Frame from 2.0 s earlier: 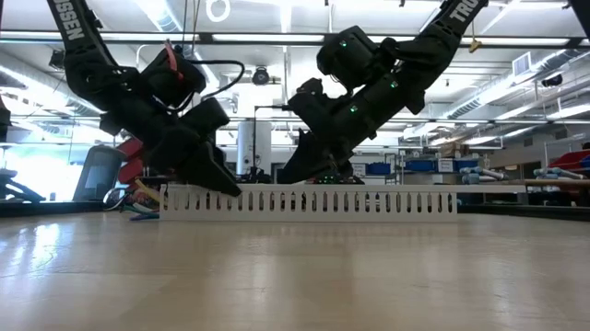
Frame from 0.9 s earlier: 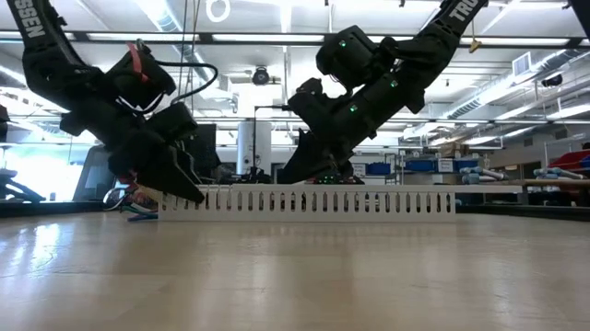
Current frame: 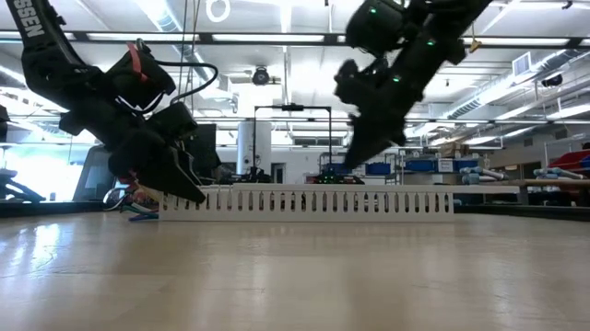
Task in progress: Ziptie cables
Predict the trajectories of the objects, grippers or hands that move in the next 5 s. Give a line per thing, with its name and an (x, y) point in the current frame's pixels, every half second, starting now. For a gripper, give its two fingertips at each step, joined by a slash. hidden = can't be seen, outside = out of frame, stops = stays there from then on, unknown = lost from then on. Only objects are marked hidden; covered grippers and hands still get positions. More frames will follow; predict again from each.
white slotted cable duct: (306, 203) (304, 203) (306, 203) (310, 203) (313, 203) (312, 203) (311, 203) (314, 204) (317, 204) stops
white duct cover: (375, 188) (357, 188) (358, 188) (362, 188) stops
robot's left gripper: (209, 202)/(202, 203) (210, 201)/(202, 201) (213, 198)/(205, 197) (221, 189)/(213, 188) (225, 178)/(216, 175) (189, 185)/(179, 181) (185, 195)/(174, 190) (195, 203)/(185, 202) (196, 205)/(189, 204) (197, 205)/(190, 204) (203, 199)/(196, 197)
robot's right gripper: (334, 166)/(334, 166) (309, 192)/(309, 192) (274, 186)/(274, 186) (273, 186)/(273, 186) (275, 188)/(275, 188) (276, 189)/(276, 189) (276, 188)/(276, 188) (276, 188)/(276, 188) (276, 185)/(276, 185) (335, 177)/(335, 177) (269, 191)/(269, 191)

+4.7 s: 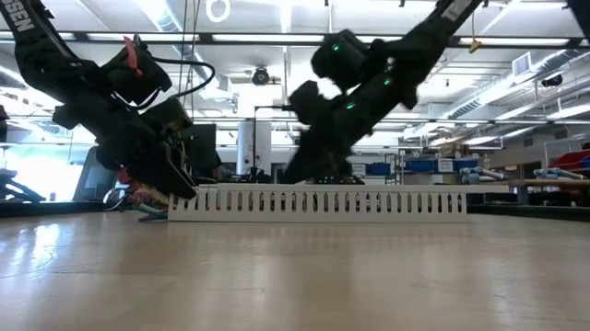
robot's left gripper: (199, 203)/(192, 202) (207, 194)/(200, 193) (215, 187)/(207, 184) (215, 199)/(207, 197) (213, 200)/(206, 199) (213, 200)/(206, 199) (218, 193)/(211, 192) (220, 161)/(215, 160) (183, 192)/(176, 190) (186, 188)/(175, 181) (196, 177)/(183, 165)
robot's right gripper: (295, 195)/(295, 195) (270, 191)/(270, 191) (269, 191)/(269, 191) (269, 191)/(269, 191) (294, 163)/(294, 163) (281, 196)/(281, 196) (247, 193)/(247, 193) stops

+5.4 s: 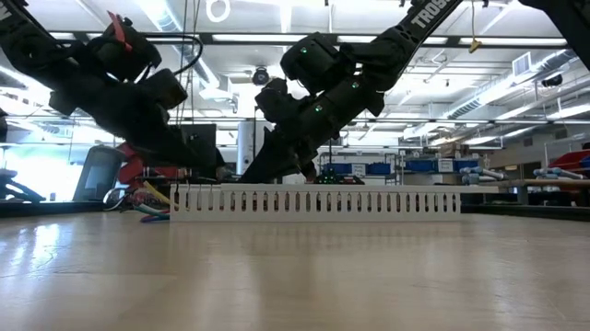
white duct cover: (360, 188) (355, 188) (355, 188) (357, 188) (355, 188) (356, 188) (358, 188) (349, 188) (340, 188) stops
robot's left gripper: (208, 165)/(198, 156) (197, 203)/(187, 195) (196, 212)/(186, 207) (200, 207)/(191, 202) (208, 205)/(198, 201) (216, 210)/(208, 210) (216, 210)/(209, 210) (216, 210)/(209, 211) (218, 209)/(210, 210) (218, 210)/(210, 209) (216, 200)/(207, 198)
robot's right gripper: (250, 197)/(250, 197) (249, 197)/(249, 197) (249, 196)/(249, 196) (249, 196)/(249, 196) (248, 196)/(248, 196) (249, 196)/(249, 196) (252, 186)/(252, 186) (326, 190)/(326, 190) (259, 199)/(259, 199) (254, 183)/(254, 183) (256, 185)/(256, 185)

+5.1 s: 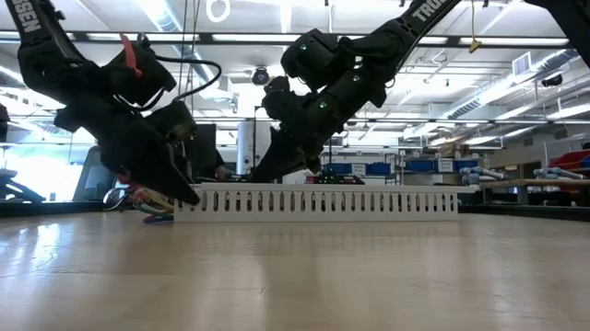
white duct cover: (338, 188) (341, 188) (343, 188) (345, 188) (342, 188) (333, 188) (326, 188) (326, 188) (327, 187) (330, 187) (332, 187)
robot's left gripper: (208, 205)/(198, 203) (198, 215)/(190, 212) (203, 211)/(194, 211) (202, 211)/(195, 211) (202, 210)/(195, 212) (203, 210)/(196, 211) (203, 209)/(196, 211) (203, 210)/(196, 211) (204, 208)/(197, 209) (206, 206)/(198, 206) (205, 209)/(192, 209)
robot's right gripper: (256, 185)/(256, 185) (260, 188)/(260, 188) (262, 190)/(262, 190) (259, 187)/(259, 187) (270, 168)/(270, 168) (279, 196)/(279, 196) (255, 181)/(255, 181) (275, 186)/(275, 186) (254, 176)/(254, 176) (263, 176)/(263, 176) (263, 177)/(263, 177)

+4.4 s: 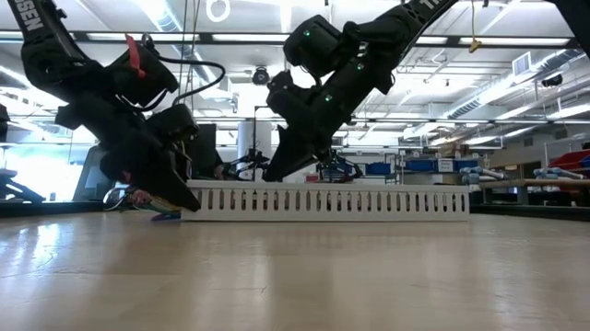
white slotted cable duct: (325, 202) (327, 203) (337, 204) (342, 204) stops
white duct cover: (329, 187) (331, 187) (341, 187) stops
robot's left gripper: (205, 207)/(197, 208) (205, 208)/(193, 208) (203, 194)/(192, 195) (187, 136)/(181, 133) (170, 124)/(164, 111) (164, 112)/(155, 95) (162, 103)/(150, 87) (162, 92)/(150, 77) (164, 94)/(155, 79) (164, 98)/(155, 82) (158, 94)/(134, 71)
robot's right gripper: (263, 177)/(263, 177) (263, 177)/(263, 177) (268, 179)/(268, 179) (303, 150)/(303, 150) (369, 150)/(369, 150) (413, 133)/(413, 133) (431, 118)/(431, 118) (438, 100)/(438, 100) (461, 98)/(461, 98) (461, 134)/(461, 134) (460, 135)/(460, 135)

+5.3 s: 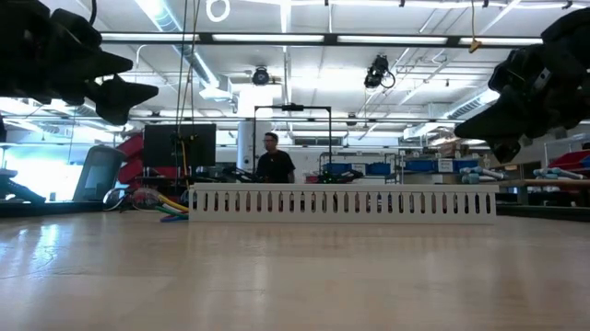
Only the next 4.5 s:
robot's left gripper: (156, 91)/(129, 65) (158, 90)/(139, 77) (153, 88)/(152, 87) (154, 71)/(153, 70) (155, 66)/(153, 65) stops

